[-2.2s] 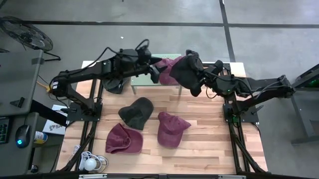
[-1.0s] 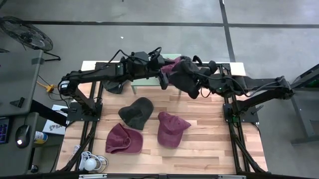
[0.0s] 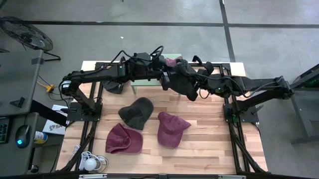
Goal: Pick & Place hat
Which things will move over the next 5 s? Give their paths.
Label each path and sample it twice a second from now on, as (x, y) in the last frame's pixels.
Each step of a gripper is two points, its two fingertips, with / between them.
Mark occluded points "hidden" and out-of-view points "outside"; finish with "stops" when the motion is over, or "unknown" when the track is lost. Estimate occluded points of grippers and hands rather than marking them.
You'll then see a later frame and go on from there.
black baseball cap: (181, 78) (181, 79) (181, 79) (173, 82) (155, 88) (148, 92) (148, 95) (147, 100) (148, 100) (149, 100) (152, 96)
robot's left gripper: (178, 69)/(180, 73) (178, 72)/(178, 72) (178, 72)/(178, 72) (170, 71)/(170, 71) (160, 87)/(160, 87) (150, 91)/(150, 91) (149, 91)/(149, 91) (149, 92)/(149, 92) (149, 92)/(149, 92) (153, 88)/(152, 89) (156, 80)/(154, 86)
robot's right gripper: (184, 75)/(185, 75) (184, 76)/(184, 75) (184, 76)/(184, 76) (182, 80)/(184, 76) (180, 83)/(180, 78) (173, 81)/(174, 77) (165, 86)/(165, 78) (160, 92)/(159, 82) (159, 89)/(159, 83) (161, 89)/(161, 89) (162, 92)/(162, 91)

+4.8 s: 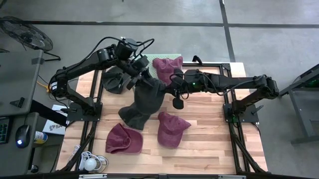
black baseball cap: (150, 95) (157, 97) (159, 81) (163, 73) (166, 69) (166, 71) (166, 72) (160, 71) (150, 69) (143, 65) (144, 65)
robot's left gripper: (155, 83)/(153, 87) (156, 74)/(156, 80) (154, 60)/(156, 65) (157, 57)/(161, 63) (160, 57)/(166, 63) (162, 58)/(168, 63) (165, 61)/(165, 61) (162, 59)/(162, 59) (150, 54)/(150, 54) (143, 50)/(143, 50) (144, 52)/(144, 52)
robot's right gripper: (162, 91)/(162, 91) (162, 93)/(162, 93) (166, 78)/(166, 78) (172, 61)/(172, 61) (170, 63)/(170, 63) (169, 65)/(169, 65) (169, 66)/(169, 66) (169, 67)/(169, 66) (171, 70)/(174, 64) (179, 68)/(183, 64) (181, 68)/(185, 64)

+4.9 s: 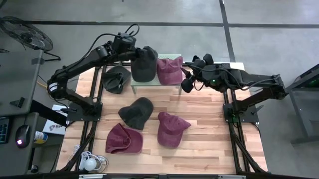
robot's left gripper: (144, 52)/(144, 52) (145, 55)/(145, 55) (148, 56)/(148, 56) (148, 57)/(149, 57) (147, 56)/(151, 57) (147, 50)/(151, 52) (148, 54)/(150, 57) (150, 62)/(151, 66) (149, 69)/(149, 72) stops
robot's right gripper: (181, 68)/(185, 64) (181, 69)/(185, 64) (181, 69)/(185, 64) (181, 69)/(186, 64) (183, 70)/(187, 66) (183, 83)/(187, 79) (182, 113)/(185, 110) (178, 117)/(181, 115) (178, 115)/(180, 113) (173, 112)/(176, 111) (176, 117)/(180, 116)

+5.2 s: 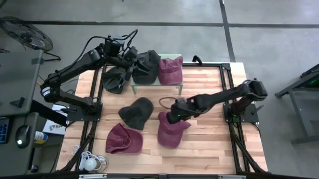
maroon baseball cap: (172, 129) (172, 129) (172, 130) (173, 129) (174, 128) (173, 128) (172, 124) (173, 116) (173, 109) (172, 90) (171, 75)
robot's left gripper: (149, 70)/(148, 74) (149, 71)/(148, 74) (148, 71)/(148, 74) (148, 70)/(148, 74) (149, 70)/(148, 73) (149, 70)/(148, 73) (149, 70)/(148, 73) (149, 69)/(149, 72) (149, 67)/(149, 70) (151, 62)/(152, 64) (152, 58)/(152, 61)
robot's right gripper: (174, 120)/(179, 119) (174, 118)/(179, 117) (172, 120)/(180, 119) (175, 124)/(183, 123) (178, 122)/(180, 122) (179, 121)/(179, 121) (176, 114)/(176, 114) (178, 110)/(178, 110) (179, 101)/(179, 101) (179, 82)/(179, 82) (179, 64)/(179, 63)

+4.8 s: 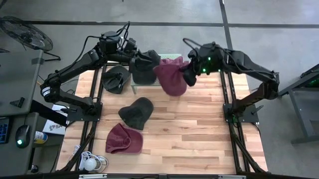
maroon baseball cap: (171, 79) (170, 70) (170, 67) stops
robot's right gripper: (179, 70)/(179, 70) (178, 60)/(178, 60) (176, 58)/(176, 58) (176, 55)/(176, 55) (174, 56)/(174, 56) (175, 57)/(175, 57) (176, 55)/(176, 55) (175, 54)/(175, 54) (173, 56)/(173, 55) (170, 53)/(174, 51) (176, 52)/(180, 49)

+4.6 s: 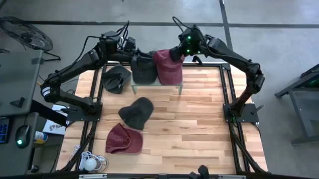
black baseball cap: (116, 80) (116, 80) (116, 80) (116, 80) (116, 80) (116, 80) (116, 80) (116, 80) (116, 80) (115, 74) (111, 60)
robot's left gripper: (152, 57)/(152, 60) (148, 59)/(149, 62) (127, 64)/(131, 67) (117, 72)/(122, 75) (117, 83)/(122, 85) (116, 85)/(123, 86) (116, 85)/(123, 87) (116, 87)/(123, 88) (119, 87)/(120, 87) (115, 81)/(115, 81) (108, 65)/(108, 65)
robot's right gripper: (171, 52)/(175, 50) (178, 53)/(182, 50) (190, 56)/(194, 53) stops

